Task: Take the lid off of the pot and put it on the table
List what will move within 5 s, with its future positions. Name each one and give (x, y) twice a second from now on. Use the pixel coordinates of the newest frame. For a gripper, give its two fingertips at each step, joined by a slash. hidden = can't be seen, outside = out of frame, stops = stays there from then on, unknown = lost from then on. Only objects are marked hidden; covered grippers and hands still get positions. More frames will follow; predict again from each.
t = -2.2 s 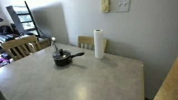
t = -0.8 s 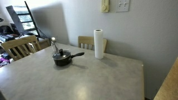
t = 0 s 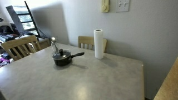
gripper: outside outside outside outside outside outside outside outside (8, 47)/(0, 44) (25, 45)/(16, 43) (25, 45)/(16, 42)

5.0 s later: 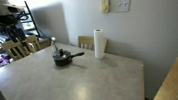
gripper: (25, 45)/(16, 42) (37, 44)/(27, 42) (49, 43)/(39, 42) (49, 43)/(40, 42) (54, 46)/(44, 45) (61, 45)/(51, 45) (64, 49)/(54, 50) (65, 51)/(56, 52) (64, 52)/(58, 53) (63, 53)/(59, 53) (63, 51)/(59, 52)

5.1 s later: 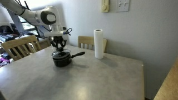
glass lid with black knob: (61, 54) (60, 49) (61, 49) (75, 58) (81, 69) (83, 79) (84, 84) (84, 86) (85, 85) stops
gripper: (63, 51)/(59, 51) (61, 46)/(57, 46) (63, 45)/(59, 46) (77, 54)/(72, 54) (84, 64)/(78, 64) (86, 76)/(81, 77) (86, 80)/(81, 81) (86, 82)/(80, 83) (87, 81)/(82, 82) stops

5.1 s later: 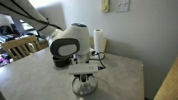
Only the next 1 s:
gripper: (88, 80)/(80, 80) (89, 76)/(76, 78) (84, 62)/(69, 63)

